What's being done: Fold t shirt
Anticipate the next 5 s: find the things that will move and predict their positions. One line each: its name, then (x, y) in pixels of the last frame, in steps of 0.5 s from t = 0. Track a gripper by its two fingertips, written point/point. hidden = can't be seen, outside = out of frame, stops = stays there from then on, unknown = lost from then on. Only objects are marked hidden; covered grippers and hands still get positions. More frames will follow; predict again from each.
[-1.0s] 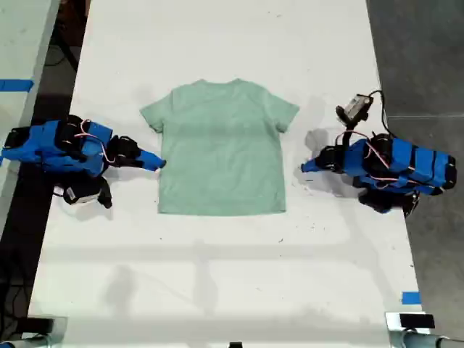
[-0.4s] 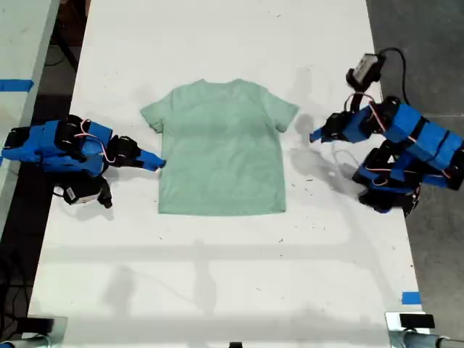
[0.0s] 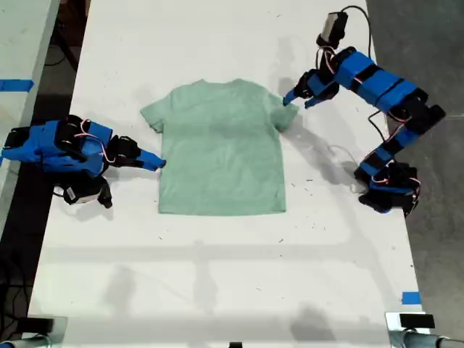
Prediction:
robot's right gripper: (304, 99)/(318, 103) (301, 108)/(305, 109) (282, 89)/(283, 90) (235, 111)/(245, 110) (288, 127)/(289, 127) (304, 165)/(305, 165) stops

